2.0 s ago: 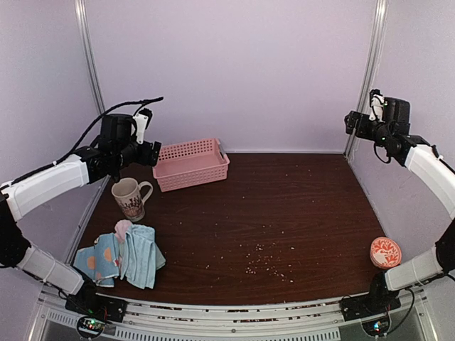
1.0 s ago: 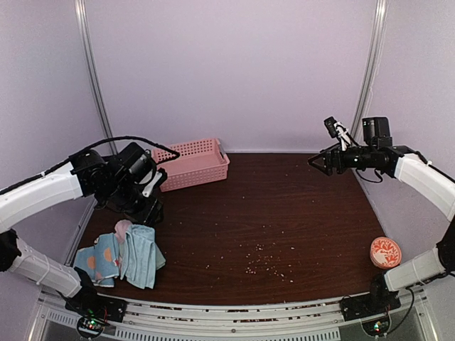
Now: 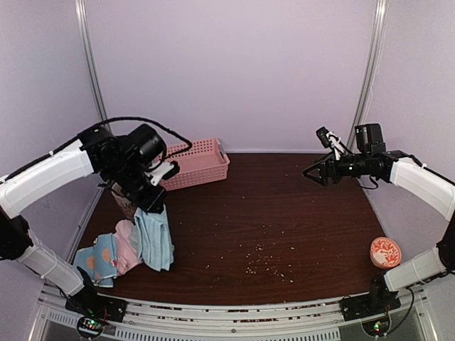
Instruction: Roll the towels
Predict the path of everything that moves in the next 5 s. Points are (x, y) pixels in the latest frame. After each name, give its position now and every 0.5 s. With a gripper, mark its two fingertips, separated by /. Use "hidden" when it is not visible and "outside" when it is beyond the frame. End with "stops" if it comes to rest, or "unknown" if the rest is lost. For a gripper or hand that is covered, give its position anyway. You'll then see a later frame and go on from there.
light blue towel: (154, 238) (260, 172) (277, 231) (277, 232) (277, 232) (277, 232) (270, 190) (270, 188) (282, 191) stops
green towel: (149, 241) (171, 227) (171, 227) (156, 236) (140, 246) stops
pink towel: (130, 247) (130, 247) (130, 247) (122, 251) (113, 256) stops
blue towel with orange pattern: (97, 260) (97, 260) (97, 260) (91, 261) (86, 262) stops
robot's left gripper: (162, 211)/(162, 211) (244, 143)/(244, 143) (223, 206)/(229, 212) (187, 223)/(194, 228) (151, 250)/(158, 253) (178, 219)/(188, 223) (200, 187)/(210, 190) (193, 176)/(204, 179) (213, 197)/(219, 201) (218, 189)/(227, 196) (209, 198)/(219, 204)
robot's right gripper: (303, 173)/(314, 164) (310, 142)/(323, 134) (308, 161)/(322, 151) (286, 206)/(295, 193) (287, 210)/(297, 197) (287, 218)/(291, 213) (273, 157)/(273, 157) (284, 171)/(284, 171) (330, 175)/(336, 172) (297, 188)/(306, 179) (277, 210)/(282, 201)

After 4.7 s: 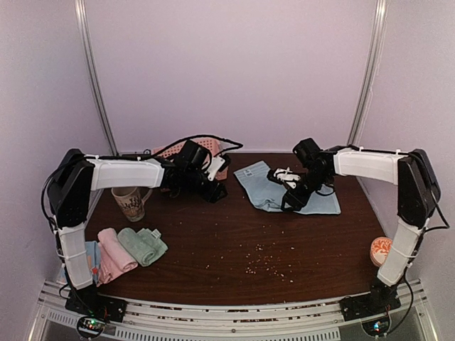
light blue towel: (286, 193) (283, 193) (268, 226) (258, 249) (258, 247) (255, 225) (253, 204) (256, 220) (264, 251) stops
robot's left gripper: (218, 189)/(227, 195) (204, 197)/(213, 203) (183, 190)/(192, 193) (209, 221)/(215, 229) (215, 224)/(223, 232) (224, 225)/(229, 228) (220, 205)/(220, 205) (196, 171)/(196, 171) (190, 209)/(196, 216) (196, 214)/(204, 220) (198, 212)/(205, 218)
robot's right gripper: (283, 209)/(289, 198) (274, 204)/(274, 204) (281, 203)/(281, 201) (312, 219)/(314, 207) (303, 241)/(306, 231) (299, 258)/(302, 248) (303, 230)/(303, 230) (335, 175)/(335, 175) (341, 210)/(344, 205) (349, 264)/(347, 254) (340, 264)/(337, 255)

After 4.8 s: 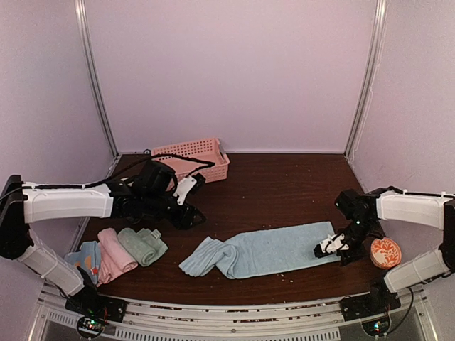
light blue towel: (264, 251) (270, 247) (276, 243) (282, 238) (282, 238) (280, 233) (262, 177) (254, 175) (258, 213) (262, 232) (262, 232)
robot's left gripper: (197, 214)/(205, 220) (197, 212)/(205, 218) (198, 214)/(206, 221) (207, 229)/(216, 233) (208, 236)/(213, 239) (216, 228)/(216, 228) (176, 116)/(176, 116) (164, 133)/(164, 133) (178, 146)/(178, 146) (183, 159)/(192, 162) (182, 204)/(185, 206)
robot's right gripper: (342, 265)/(338, 255) (337, 252)/(337, 251) (330, 193)/(330, 193) (324, 194)/(324, 194) (323, 194)/(323, 194) (323, 192)/(323, 192) (347, 110)/(347, 110) (359, 120)/(359, 120) (353, 160)/(353, 160) (342, 162)/(349, 161) (342, 202)/(347, 198)

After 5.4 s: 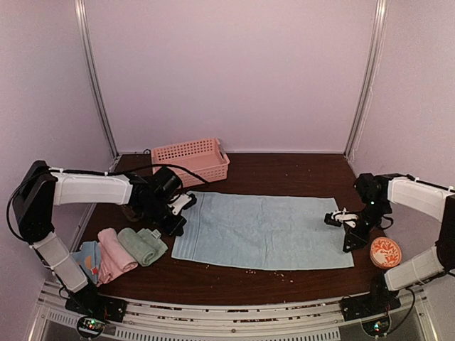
light blue towel: (262, 232) (264, 232) (271, 236) (270, 236) (270, 236) (267, 232) stops
robot's left gripper: (182, 234)/(182, 234) (186, 256)/(186, 256) (190, 271)/(190, 271) (192, 203)/(192, 203) (199, 215)/(199, 215) (190, 208)/(190, 208) (186, 201)/(196, 203) (186, 200)/(196, 203) (186, 201)/(196, 203) (185, 204)/(195, 206) (184, 205)/(194, 208)
robot's right gripper: (345, 250)/(347, 244) (353, 256)/(355, 252) (360, 247)/(362, 242) (347, 194)/(350, 190) (330, 201)/(333, 199) (326, 191)/(330, 190) (328, 183)/(333, 182) (328, 190)/(333, 189) stops

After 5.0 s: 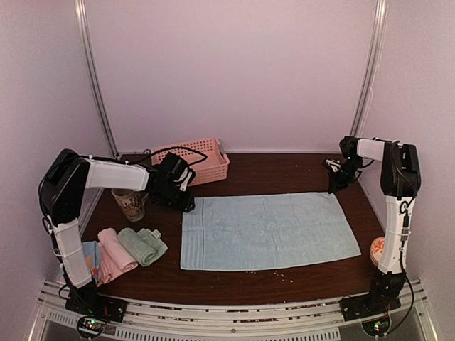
light blue towel: (267, 232) (267, 232) (267, 232) (267, 232) (267, 232) (263, 224) (256, 213) (255, 213) (256, 217) (256, 221) (256, 223)
robot's left gripper: (184, 205)/(194, 207) (177, 198)/(188, 198) (179, 197)/(189, 198) (185, 198)/(190, 198) (189, 199)/(189, 199) (180, 172)/(180, 172) (175, 177)/(175, 177) (173, 182)/(173, 182) (174, 202)/(174, 202) (175, 208)/(175, 208) (174, 209)/(174, 209)
robot's right gripper: (330, 191)/(331, 191) (331, 185)/(331, 185) (329, 186)/(329, 186) (329, 186)/(329, 186) (329, 186)/(329, 186) (329, 174)/(329, 174) (328, 170)/(328, 170) (331, 183)/(331, 183) (334, 194)/(334, 194) (336, 203)/(336, 203) (340, 208)/(340, 208)

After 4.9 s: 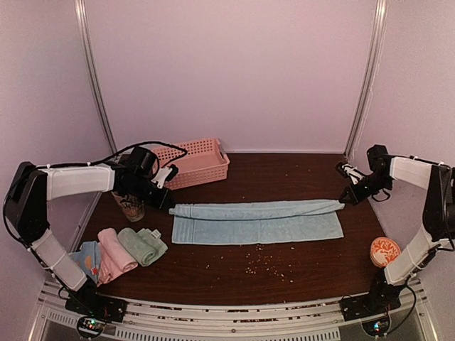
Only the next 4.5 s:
robot's left gripper: (174, 205)/(174, 205) (172, 217)/(172, 217) (174, 223)/(174, 223) (173, 233)/(173, 233) (173, 211)/(177, 212) (180, 222)/(181, 223) (176, 222)/(177, 222) (179, 209)/(180, 209) (174, 217)/(174, 217) (174, 216)/(174, 216)
robot's right gripper: (341, 200)/(341, 200) (339, 220)/(339, 220) (339, 221)/(339, 221) (339, 232)/(339, 231) (337, 217)/(341, 214) (330, 212)/(334, 211) (332, 205)/(336, 204) (329, 196)/(334, 194) (326, 210)/(331, 208) (323, 194)/(329, 193)

